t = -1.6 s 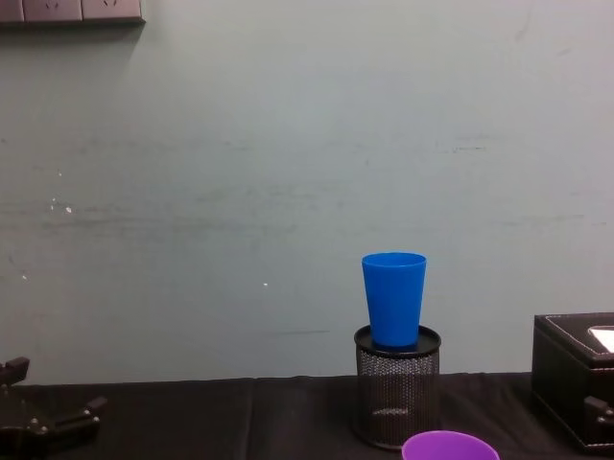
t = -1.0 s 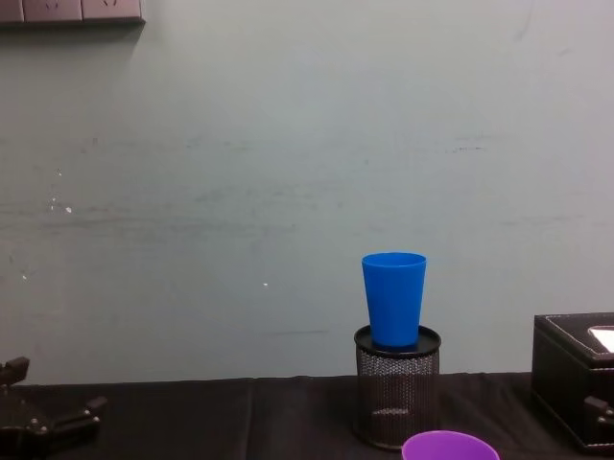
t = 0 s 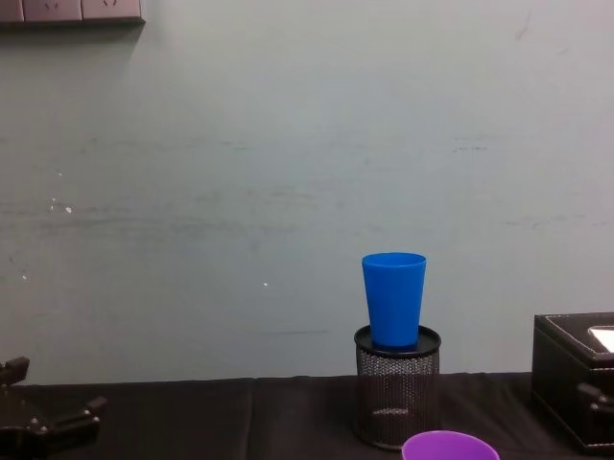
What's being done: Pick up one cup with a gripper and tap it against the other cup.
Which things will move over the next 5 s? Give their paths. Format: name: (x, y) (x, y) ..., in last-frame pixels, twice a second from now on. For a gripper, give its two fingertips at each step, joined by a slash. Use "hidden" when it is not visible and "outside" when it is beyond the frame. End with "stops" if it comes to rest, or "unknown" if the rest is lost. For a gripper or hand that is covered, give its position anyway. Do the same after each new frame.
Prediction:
purple plastic cup: (447, 458) (447, 458) (447, 458) (447, 458) (447, 458) (447, 458) (449, 458) (449, 440) (440, 388) (430, 352) (430, 351)
right gripper: (581, 395)/(612, 364) (553, 427)/(606, 409) (524, 458)/(599, 453) (455, 458)/(533, 450) (415, 458)/(493, 440) (396, 458)/(470, 439) (401, 458)/(457, 447) (400, 431)/(457, 410) (391, 362)/(452, 335) (382, 324)/(445, 301) (381, 322)/(444, 299)

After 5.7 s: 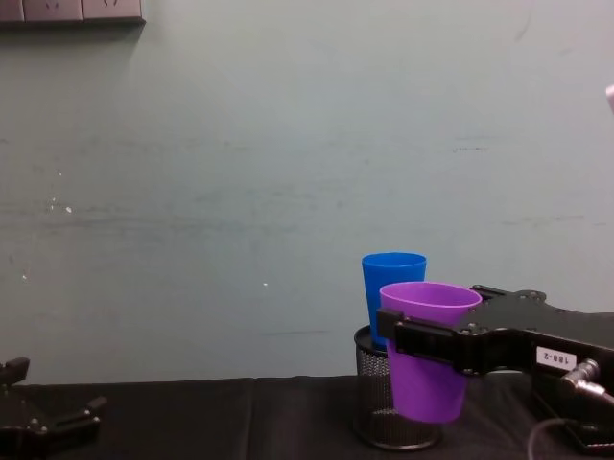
purple plastic cup: (429, 350) (429, 350) (429, 350) (429, 350) (429, 350) (426, 350) (418, 341) (412, 330) (409, 314) (406, 298) (406, 296)
right gripper: (380, 321)/(442, 298) (380, 321)/(442, 298) (380, 321)/(442, 298) (380, 321)/(442, 298) (380, 321)/(442, 298) (378, 322)/(440, 299) (374, 317)/(430, 297) (371, 307)/(424, 289) (370, 291)/(421, 275) (368, 274)/(419, 261) (367, 272)/(418, 258)

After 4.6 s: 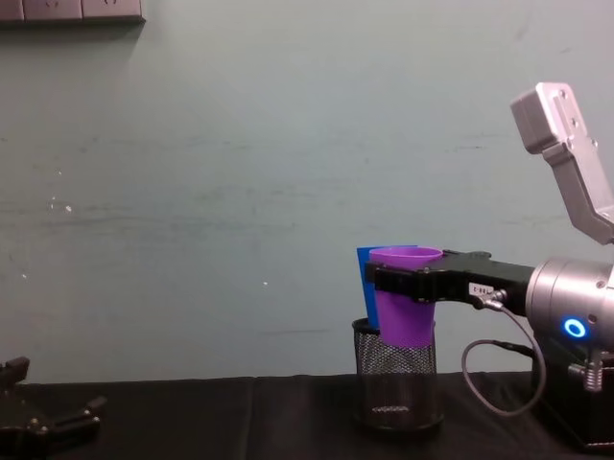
purple plastic cup: (406, 295) (406, 296) (407, 296) (407, 296) (407, 296) (407, 296) (407, 296) (407, 296) (407, 296) (411, 309) (420, 342)
right gripper: (367, 271)/(418, 258) (367, 272)/(418, 258) (367, 272)/(418, 259) (367, 272)/(418, 259) (367, 272)/(418, 259) (367, 272)/(418, 259) (367, 272)/(418, 259) (367, 272)/(418, 259) (367, 272)/(418, 259) (370, 285)/(422, 270) (376, 318)/(432, 297)

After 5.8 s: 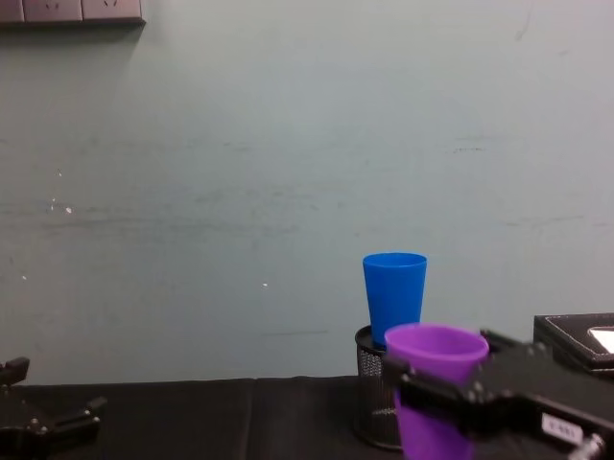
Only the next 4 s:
purple plastic cup: (436, 395) (448, 431) (458, 458) (455, 458) stops
right gripper: (386, 370)/(448, 341) (398, 420)/(458, 398) (407, 458)/(466, 443) (404, 458)/(464, 440) (400, 458)/(468, 431) (395, 458)/(471, 422) (444, 386)/(526, 358) (517, 401)/(599, 370) (528, 421)/(612, 387)

